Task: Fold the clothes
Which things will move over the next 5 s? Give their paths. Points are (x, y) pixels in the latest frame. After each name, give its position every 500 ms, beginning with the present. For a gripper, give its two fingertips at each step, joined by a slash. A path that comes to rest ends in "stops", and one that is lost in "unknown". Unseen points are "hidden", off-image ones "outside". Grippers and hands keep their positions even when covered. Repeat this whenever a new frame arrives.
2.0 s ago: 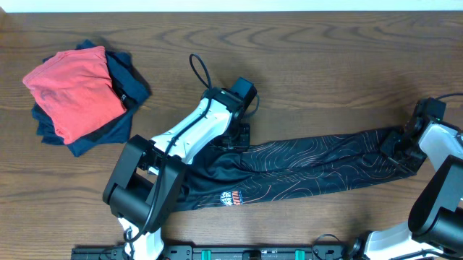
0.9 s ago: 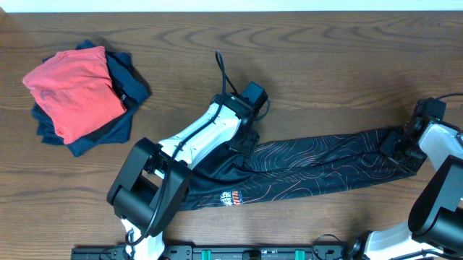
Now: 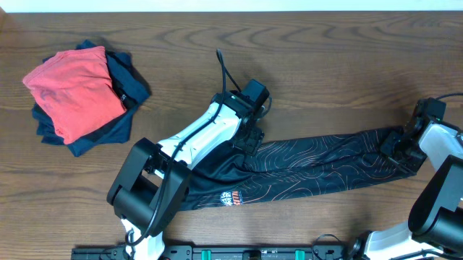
robot's left gripper: (234, 140)/(254, 149) (235, 143)/(253, 152) (235, 150)/(247, 156) (241, 154)/(241, 154) (263, 157)/(264, 158) (277, 172)/(280, 175) (264, 161)/(275, 169) (220, 147)/(238, 150) (227, 162)/(248, 171) (236, 166)/(240, 167) (219, 152)/(220, 153)

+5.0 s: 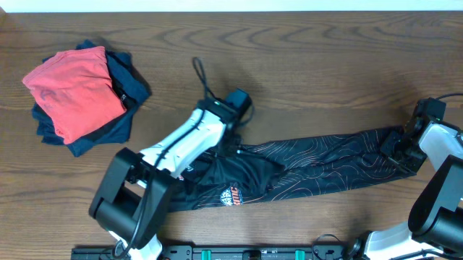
black patterned jersey: (279, 170) (279, 170) (279, 170) (279, 170) (278, 169) (275, 164) (273, 148) (272, 142) stops
robot's left gripper: (219, 152)/(220, 153) (207, 161)/(216, 163) (183, 149)/(202, 148) (157, 178)/(181, 169) (173, 174)/(182, 170) (167, 162)/(167, 162) (165, 136)/(165, 136) (166, 133)/(167, 133) (145, 145)/(177, 132) (145, 153)/(177, 140) (146, 154)/(178, 140)
robot's right gripper: (386, 158)/(396, 164) (386, 158)/(396, 164) (386, 158)/(396, 164) (386, 158)/(396, 165) (386, 158)/(396, 165) (385, 154)/(396, 161) (385, 134)/(395, 143) (377, 123)/(391, 134) (394, 115)/(423, 127) (402, 129)/(431, 139) (387, 136)/(410, 144)

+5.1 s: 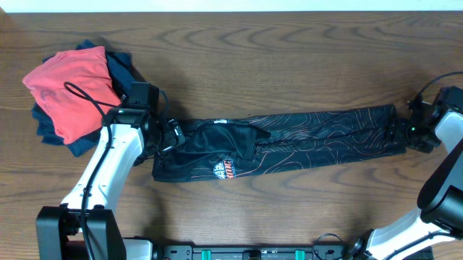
black patterned jersey: (271, 143) (271, 143) (267, 144) (263, 145) (256, 145) stops
robot's left gripper: (146, 154)/(178, 140) (146, 154)/(178, 140) (146, 154)/(178, 140) (146, 154)/(178, 140) (146, 154)/(178, 140) (146, 154)/(178, 140) (146, 154)/(178, 140) (146, 155)/(178, 141) (149, 156)/(181, 143) (160, 159)/(187, 149) (181, 151)/(182, 150)
robot's right gripper: (386, 136)/(408, 143) (383, 135)/(395, 138) (388, 136)/(388, 136) (379, 126)/(379, 126) (332, 133)/(332, 133) (308, 137)/(310, 137) (299, 139)/(312, 137) (303, 138)/(316, 136) (317, 121)/(355, 125) (320, 123)/(358, 126) (322, 124)/(361, 129)

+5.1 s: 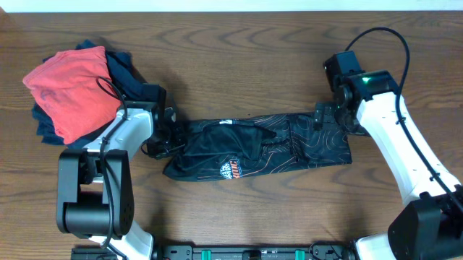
black patterned jersey: (254, 146) (237, 145) (235, 144) (255, 146) (257, 146) stops
robot's left gripper: (180, 152)/(180, 151) (141, 124)/(142, 123) (222, 122)/(223, 122) (260, 140)/(261, 140) (263, 137)/(264, 137) (263, 137)/(264, 137) (263, 137)/(264, 137) (269, 135)/(270, 135) (287, 141)/(288, 141) (274, 136)/(299, 140) (205, 124)/(230, 119)
robot's right gripper: (325, 125)/(364, 130) (347, 127)/(386, 137) (349, 130)/(387, 139) (349, 132)/(388, 141) (336, 126)/(364, 132) (316, 140)/(316, 140) (307, 147)/(307, 147) (305, 149)/(306, 149) (305, 149)/(305, 149) (306, 152)/(307, 152) (316, 120)/(328, 122)

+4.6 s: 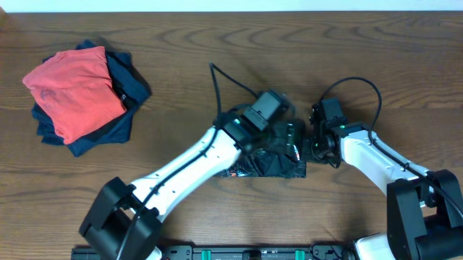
black patterned jersey: (260, 147) (260, 148) (260, 148) (260, 148) (261, 148) (262, 148) (261, 148) (261, 148) (267, 148) (276, 149) (278, 149)
robot's left gripper: (265, 136)/(290, 139) (196, 122)/(221, 116) (188, 123)/(212, 115) stops
robot's right gripper: (308, 156)/(310, 156) (307, 115)/(322, 117) (269, 130)/(285, 128) (295, 126)/(298, 126) (318, 110)/(335, 112) (298, 133)/(318, 132) (279, 152)/(294, 149) (282, 154)/(290, 153) (293, 159)/(293, 159) (324, 155)/(337, 158) (312, 140)/(326, 142)

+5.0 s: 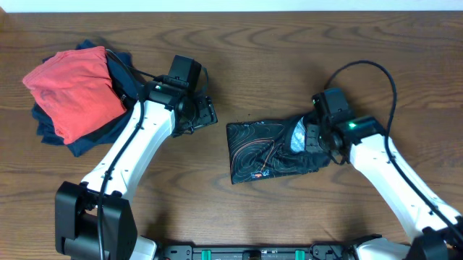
black patterned jersey: (278, 149) (277, 149) (280, 148) (285, 145) (286, 144) (285, 143) (283, 145) (281, 143) (280, 142) stops
robot's left gripper: (187, 125)/(212, 117) (187, 125)/(212, 117) (187, 125)/(212, 117) (187, 124)/(212, 116) (211, 98)/(236, 96) (234, 128)/(256, 128) (219, 163)/(240, 162) (214, 167)/(233, 165) (223, 128)/(244, 128) (222, 117)/(252, 116) (246, 97)/(274, 101)
robot's right gripper: (312, 140)/(326, 142) (281, 157)/(291, 154) (299, 152)/(299, 152) (311, 136)/(318, 136) (325, 147)/(334, 149) (313, 164)/(321, 166) (320, 156)/(325, 157) (317, 143)/(323, 144) (313, 123)/(320, 125) (297, 115)/(314, 115) (322, 123)/(361, 122)

